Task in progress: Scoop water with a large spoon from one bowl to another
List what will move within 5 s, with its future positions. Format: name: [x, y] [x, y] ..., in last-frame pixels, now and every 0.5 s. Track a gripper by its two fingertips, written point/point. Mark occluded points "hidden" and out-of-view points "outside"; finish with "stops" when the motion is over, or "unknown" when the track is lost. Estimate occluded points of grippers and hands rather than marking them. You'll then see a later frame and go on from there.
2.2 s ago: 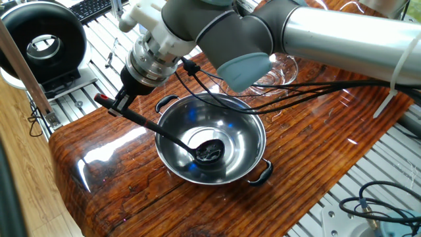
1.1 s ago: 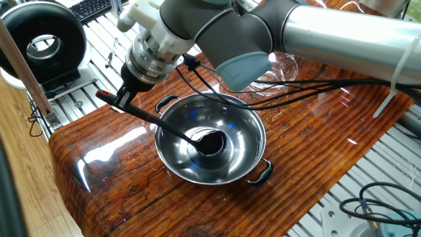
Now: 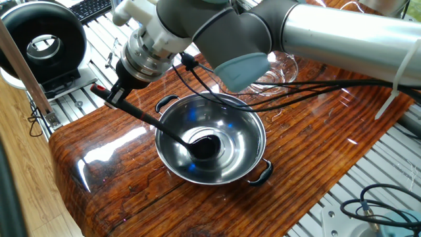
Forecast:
black ladle: [158, 122] [157, 127] [157, 129] [160, 127] [165, 118] [162, 113] [160, 111] [160, 113] [164, 113] [165, 115] [168, 120]
gripper: [112, 99]/[112, 99] [111, 104]/[111, 104] [111, 107]/[112, 107] [114, 106]/[114, 106] [120, 99]/[120, 99] [118, 91]/[118, 91] [115, 89]/[116, 87] [115, 92]/[118, 88] [116, 96]/[121, 89] [118, 99]/[123, 89] [117, 99]/[124, 87]

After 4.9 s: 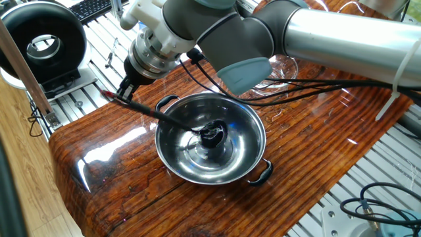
black ladle: [166, 119] [176, 123] [182, 126] [182, 127] stops
gripper: [117, 98]/[124, 87] [119, 100]/[126, 87] [136, 106]/[143, 93] [144, 114]/[151, 101] [143, 120]/[151, 106] [146, 122]/[154, 108] [147, 120]/[154, 106] [149, 115]/[154, 106] [143, 116]/[152, 104] stops

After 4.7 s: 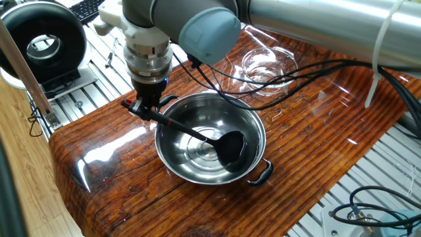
black ladle: [185, 128] [185, 128] [185, 128] [184, 132] [184, 135] [184, 136] [184, 136] [184, 135] [183, 134] [181, 131] [178, 126]
gripper: [144, 119]/[154, 106] [142, 114]/[151, 101] [139, 111]/[147, 98] [138, 112]/[146, 99] [138, 112]/[146, 100] [137, 113]/[145, 101] [137, 114]/[146, 102] [139, 114]/[146, 103] [140, 110]/[142, 107] [139, 105]/[139, 105] [137, 97]/[137, 96]

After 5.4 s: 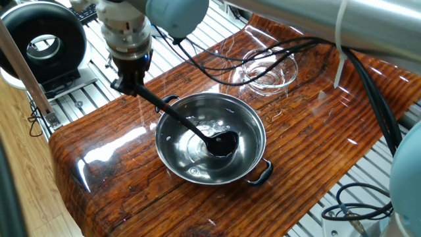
black ladle: [177, 120] [170, 111] [171, 108] [172, 104] [174, 104] [176, 104] [178, 104] [175, 103] [170, 100] stops
gripper: [136, 91]/[136, 91] [132, 80]/[132, 79] [133, 73]/[133, 72] [137, 70]/[137, 69] [141, 69]/[141, 69] [147, 69]/[147, 69] [148, 69]/[149, 68] [146, 67]/[146, 67] [141, 65]/[141, 65] stops

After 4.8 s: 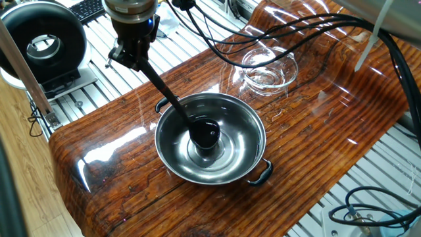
black ladle: [168, 101] [172, 103] [177, 96] [179, 82] [185, 69] [194, 60] [204, 54] stops
gripper: [138, 64]/[138, 64] [143, 67]/[143, 67] [146, 63]/[146, 62] [150, 48]/[151, 48] [154, 35]/[154, 35] [163, 25]/[163, 25] [174, 19]/[174, 19] [176, 20]/[176, 19] [177, 21]/[177, 21] [178, 21]/[179, 20] [177, 16]/[178, 16]

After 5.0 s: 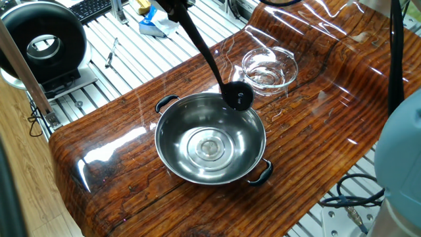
black ladle: [205, 54] [210, 51] [224, 41] [230, 34] [234, 29] [234, 30] [235, 31] [236, 32] [239, 32] [244, 28] [247, 24]
gripper: [177, 16]/[177, 16] [178, 11]/[179, 11] outside outside outside outside outside outside outside outside outside

